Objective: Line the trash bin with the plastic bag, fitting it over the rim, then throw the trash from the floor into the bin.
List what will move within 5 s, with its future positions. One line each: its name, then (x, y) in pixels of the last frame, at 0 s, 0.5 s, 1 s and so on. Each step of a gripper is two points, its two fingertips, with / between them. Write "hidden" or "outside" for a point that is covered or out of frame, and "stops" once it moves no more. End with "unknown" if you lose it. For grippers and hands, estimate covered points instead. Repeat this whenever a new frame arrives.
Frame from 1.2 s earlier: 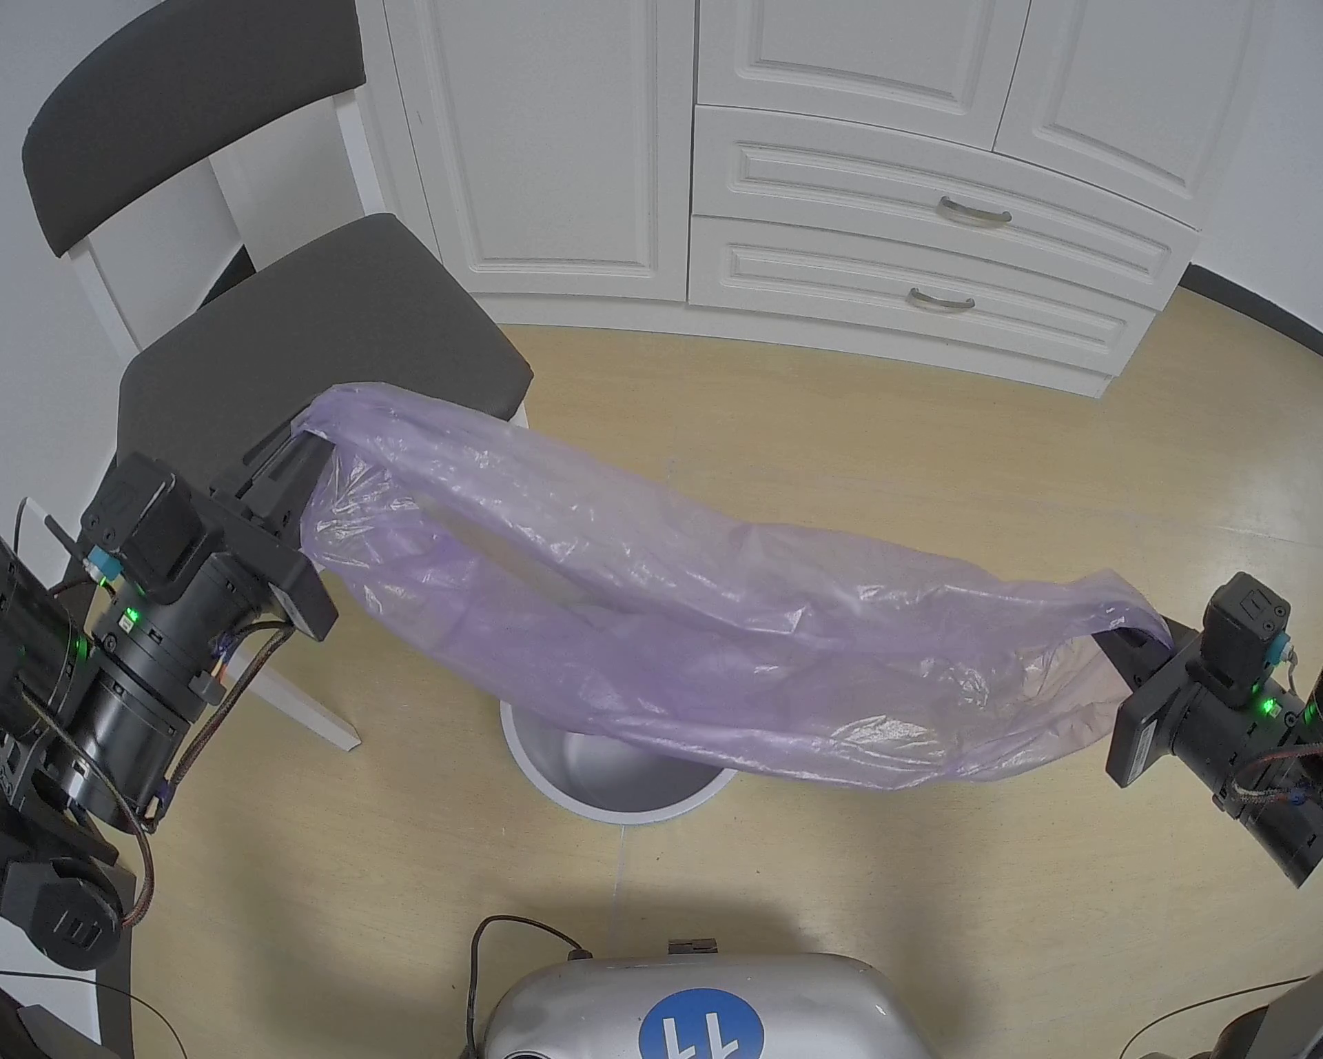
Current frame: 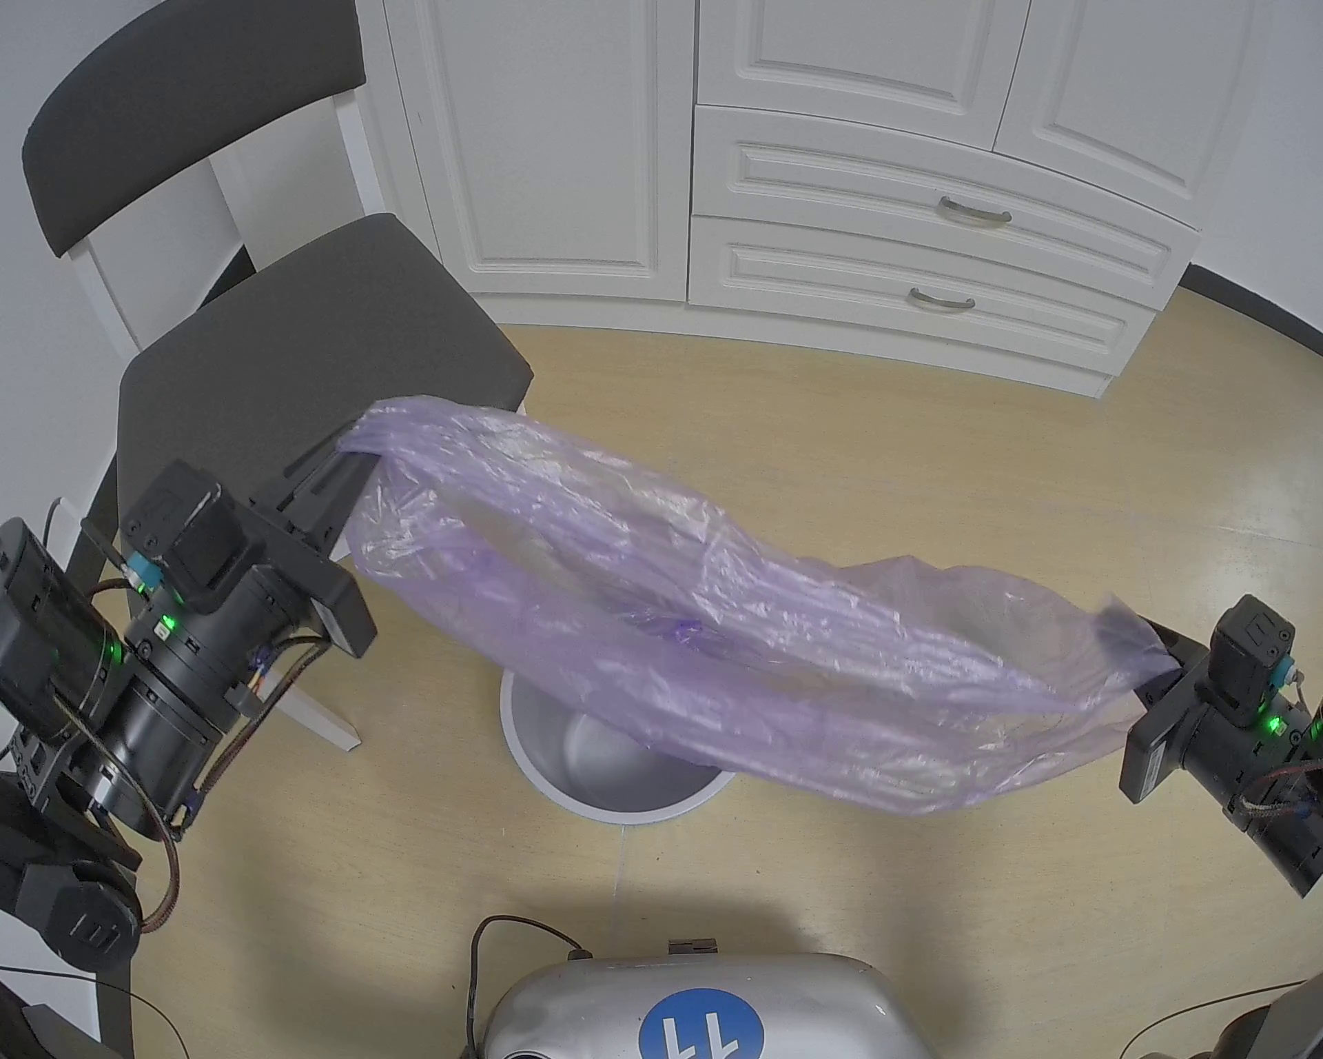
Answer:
purple plastic bag: (728, 629) (749, 693) (750, 687) (690, 724) (649, 718) (674, 707) (676, 700) (677, 692) (671, 688) (659, 686) (651, 689)
robot's left gripper: (372, 425)/(380, 429) (478, 475)/(487, 481) (596, 549)/(605, 556) (695, 608)/(705, 616) (672, 589)/(681, 595) (654, 582)/(663, 587) (648, 595)/(656, 599) (612, 575)/(618, 578) (568, 568)/(574, 570) (529, 570)/(535, 571) (478, 601)/(483, 603)
robot's right gripper: (1102, 624)/(1108, 620) (1046, 599)/(1052, 595) (910, 586)/(918, 582) (770, 639)/(778, 636) (726, 640)/(733, 638) (742, 611)/(749, 609) (764, 606)/(771, 605) (780, 587)/(786, 587) (763, 569)/(769, 570) (751, 563)/(755, 565) (826, 575)/(831, 576)

